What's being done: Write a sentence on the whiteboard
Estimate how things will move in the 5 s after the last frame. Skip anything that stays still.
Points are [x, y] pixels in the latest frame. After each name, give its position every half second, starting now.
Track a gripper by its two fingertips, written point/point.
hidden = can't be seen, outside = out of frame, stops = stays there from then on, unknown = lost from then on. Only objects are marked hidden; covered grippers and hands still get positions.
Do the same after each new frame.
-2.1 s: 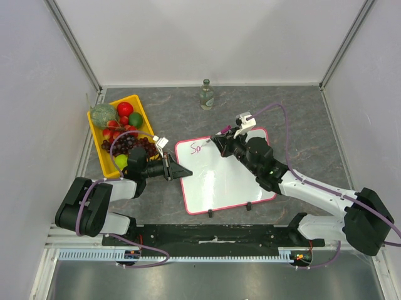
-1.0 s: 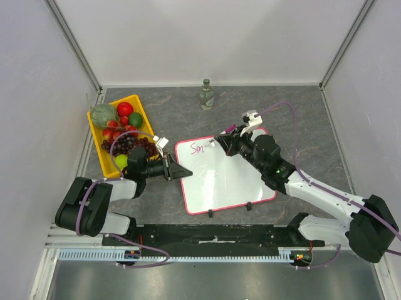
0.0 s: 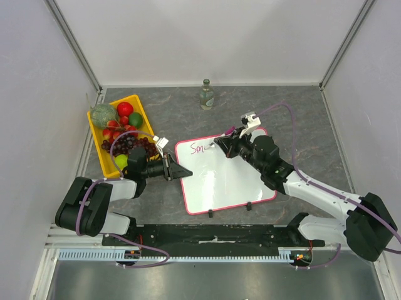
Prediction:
white marker with magenta cap: [220, 138] [221, 139] [222, 131] [221, 132] [226, 128] [224, 132] [225, 136] stops
robot's right gripper: [218, 138]/[218, 138] [218, 140]/[218, 140] [219, 131]/[219, 131] [218, 132]/[218, 132] [222, 128]/[222, 128] [222, 131]/[222, 131] [221, 137]/[221, 137] [223, 139]/[223, 139] [224, 138]/[224, 138] [223, 138]/[223, 138] [225, 136]/[225, 136]

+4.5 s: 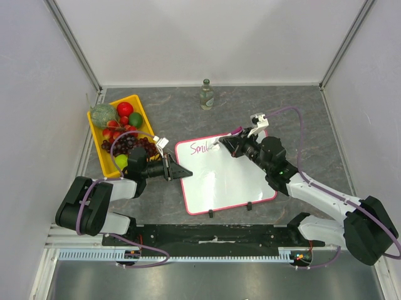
white marker with magenta cap: [225, 138] [226, 137] [226, 135] [226, 135] [227, 139] [229, 139] [231, 138] [231, 139] [230, 140] [232, 135] [235, 130]
robot's right gripper: [223, 138]/[223, 138] [225, 136]/[225, 136] [226, 134]/[226, 134] [223, 135]/[223, 135] [224, 139]/[224, 139] [226, 139]/[226, 139] [229, 137]/[229, 137] [228, 139]/[228, 139] [227, 140]/[227, 140] [230, 131]/[230, 131] [232, 129]/[232, 129]

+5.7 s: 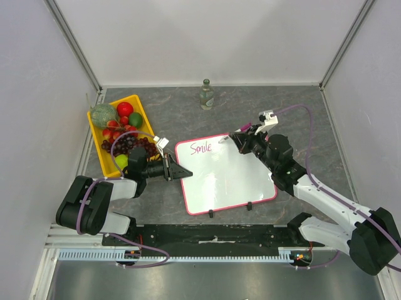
robot's right gripper: [233, 133]/[233, 133] [232, 138]/[232, 138] [233, 134]/[233, 134] [234, 134]/[234, 134] [234, 137]/[234, 137] [232, 137]/[232, 137] [237, 134]/[237, 134] [238, 135]/[238, 135] [241, 133]/[241, 133] [239, 132]/[239, 132] [237, 133]/[237, 133]

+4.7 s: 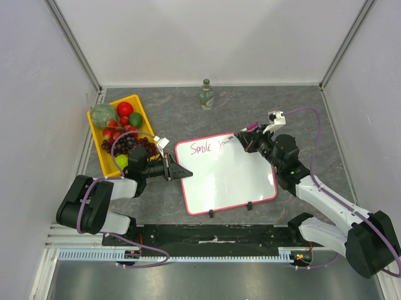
white marker with magenta cap: [240, 133] [239, 134] [241, 137] [243, 137] [248, 135] [247, 136] [247, 136] [250, 131] stops
robot's right gripper: [238, 132]/[238, 132] [237, 134]/[237, 134] [239, 137]/[239, 137] [241, 137]/[241, 137] [246, 133]/[246, 133] [244, 135]/[244, 135] [245, 136]/[245, 136] [247, 131]/[247, 131] [230, 139]/[230, 139] [242, 133]/[242, 133] [248, 130]/[248, 130]

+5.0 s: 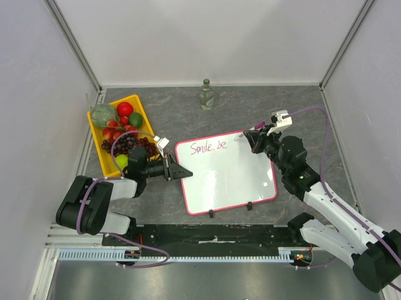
robot's right gripper: [247, 131]/[247, 131] [246, 131]/[246, 131] [244, 132]/[244, 132] [243, 135]/[243, 135] [246, 134]/[246, 134] [246, 133]/[246, 133] [246, 133]/[246, 133] [246, 135]/[246, 135] [246, 139]/[246, 139] [243, 140]/[243, 140] [243, 136]/[243, 136]

